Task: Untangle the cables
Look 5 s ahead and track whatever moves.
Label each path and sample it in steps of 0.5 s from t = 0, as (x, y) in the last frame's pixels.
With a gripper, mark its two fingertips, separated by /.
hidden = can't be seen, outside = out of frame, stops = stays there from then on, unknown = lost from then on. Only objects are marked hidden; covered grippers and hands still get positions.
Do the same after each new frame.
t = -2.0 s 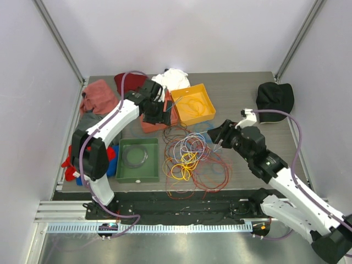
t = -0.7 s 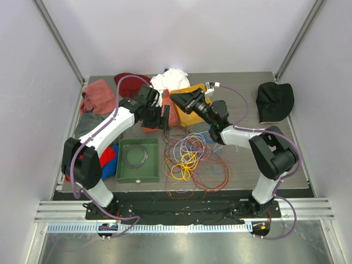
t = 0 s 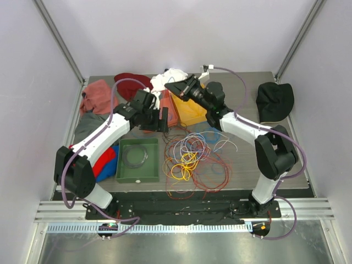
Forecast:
blue cable: (169, 99) (192, 62) (222, 58) (219, 61) (217, 65) (216, 70) (215, 77) (204, 86) (193, 95) (185, 101) (182, 103)
robot's left gripper: (154, 130)/(168, 131) (147, 136)/(165, 137) (152, 133)/(169, 132) (179, 118)/(194, 126) (194, 113)/(208, 122) (206, 109)/(218, 117) (213, 111)/(213, 111) (183, 89)/(184, 89) (172, 98)/(173, 98) (182, 106)/(182, 106) (182, 106)/(182, 106)
robot's right gripper: (166, 86)/(166, 86) (193, 27)/(193, 27) (225, 11)/(225, 11) (219, 22)/(219, 22) (216, 29)/(216, 29) (217, 37)/(217, 37) (215, 43)/(215, 43) (218, 61)/(218, 61) (195, 70)/(195, 70) (179, 83)/(179, 83) (170, 94)/(170, 94)

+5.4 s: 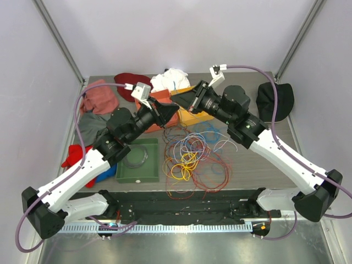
blue cable: (180, 104) (172, 91) (164, 78) (157, 65) (155, 59) (160, 78) (159, 89) (159, 109) stops
robot's left gripper: (178, 105)/(178, 105) (158, 90)/(158, 90) (152, 71)/(152, 71) (154, 51)/(155, 51) (155, 50)/(155, 50) (159, 75)/(159, 75) (162, 90)/(162, 90) (158, 101)/(158, 101) (151, 104)/(152, 104) (143, 108)/(160, 105) (149, 104)/(165, 100)
robot's right gripper: (172, 98)/(172, 98) (165, 86)/(165, 86) (167, 65)/(167, 65) (168, 67)/(168, 67) (166, 58)/(166, 58) (167, 82)/(167, 82) (166, 94)/(166, 94) (162, 107)/(170, 109) (166, 102)/(177, 103) (180, 107)/(191, 107) (195, 123)/(201, 124)

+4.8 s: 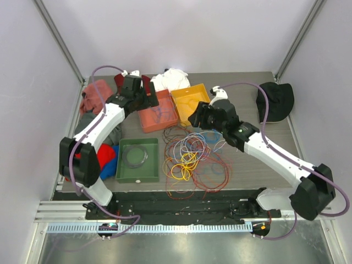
blue cable: (208, 133) (208, 133) (208, 133) (208, 133) (208, 133) (208, 133) (208, 132) (207, 132) (187, 111) (167, 87) (177, 84)
blue cable: (216, 135) (216, 135) (216, 135) (216, 135) (216, 135) (216, 135) (216, 135) (216, 135) (203, 136) (189, 137) (187, 137)
robot's left gripper: (141, 107)/(158, 102) (172, 110)/(178, 109) (164, 110)/(164, 110) (151, 111)/(158, 108) (189, 122)/(205, 121) (195, 132)/(211, 131) (200, 133)/(211, 134) (203, 132)/(203, 132) (165, 84)/(165, 84) (145, 44)/(145, 44) (169, 49)/(169, 49)
robot's right gripper: (190, 118)/(199, 119) (201, 127)/(204, 127) (205, 131)/(206, 131) (208, 130)/(209, 131) (221, 134)/(226, 135) (228, 138)/(233, 139) (229, 139)/(234, 140) (231, 140)/(235, 141) (230, 140)/(234, 141) (227, 140)/(230, 140) (208, 137)/(217, 137)

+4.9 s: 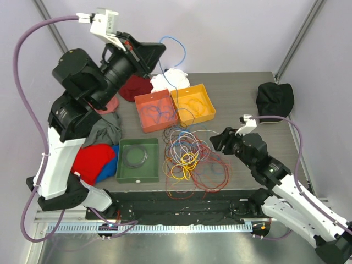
blue cable: (176, 84) (185, 91) (186, 93) (191, 96) (223, 90) (247, 90) (266, 90) (265, 95) (223, 105) (183, 103) (164, 105)
blue cable: (187, 137) (188, 137) (188, 137) (192, 135) (212, 122) (221, 128) (224, 143) (226, 152) stops
robot's left gripper: (165, 45)/(165, 45) (180, 60)/(180, 60) (182, 64)/(182, 64) (176, 74)/(177, 74) (170, 89)/(171, 89) (167, 117)/(187, 122) (163, 122)/(182, 124) (185, 119)/(200, 125) (170, 117)/(185, 122) (130, 142)/(148, 138) (127, 144)/(145, 140)
robot's right gripper: (211, 138)/(220, 138) (198, 123)/(207, 122) (194, 116)/(203, 115) (204, 100)/(204, 100) (256, 63)/(256, 63) (273, 56)/(273, 56) (277, 50)/(277, 50) (273, 58)/(273, 58) (227, 85)/(227, 85) (180, 88)/(180, 88) (160, 82)/(160, 82)

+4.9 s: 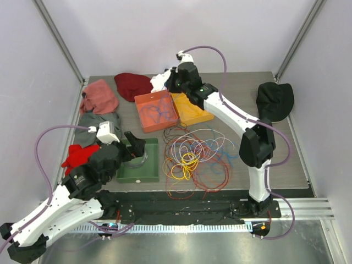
blue cable: (166, 103) (158, 109) (157, 112) stops
blue cable: (226, 152) (226, 152) (226, 152) (226, 152) (226, 152) (226, 152) (223, 112) (214, 71) (188, 83) (169, 99) (159, 106)
robot's left gripper: (126, 144)/(145, 140) (127, 145)/(146, 141) (131, 145)/(150, 142) (153, 147)/(170, 146) (180, 149)/(196, 151) (179, 150)/(195, 152) (173, 149)/(189, 151) (161, 140)/(178, 142) (146, 140)/(164, 138) (125, 153)/(142, 147) (123, 153)/(140, 147)
robot's right gripper: (166, 85)/(166, 85) (153, 93)/(156, 93) (166, 101)/(174, 99) (213, 116)/(222, 117) (224, 143)/(233, 145) (226, 157)/(231, 158) (227, 124)/(227, 124) (227, 50)/(227, 50) (191, 60)/(191, 60) (166, 81)/(166, 81) (151, 85)/(151, 85)

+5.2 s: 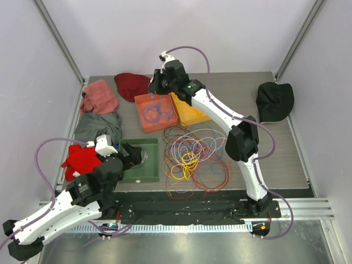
white cable: (197, 146) (197, 146) (196, 146) (196, 146) (195, 145) (200, 138) (204, 129) (204, 125) (205, 126) (208, 129) (191, 138)
robot's left gripper: (123, 153)/(140, 147) (127, 153)/(145, 148) (144, 154)/(161, 151) (153, 154)/(171, 152) (154, 154)/(172, 151) (154, 153)/(171, 150) (151, 141)/(169, 141) (166, 132)/(181, 139) (189, 133)/(202, 146) (196, 133)/(196, 133) (183, 87)/(184, 87)
robot's right gripper: (148, 89)/(152, 89) (164, 104)/(179, 103) (215, 136)/(222, 136) (216, 148)/(223, 149) (214, 148)/(216, 149) (213, 123)/(213, 123) (227, 83)/(227, 83) (220, 83)/(220, 83) (217, 89)/(217, 89) (224, 99)/(226, 99) (210, 136)/(222, 134)

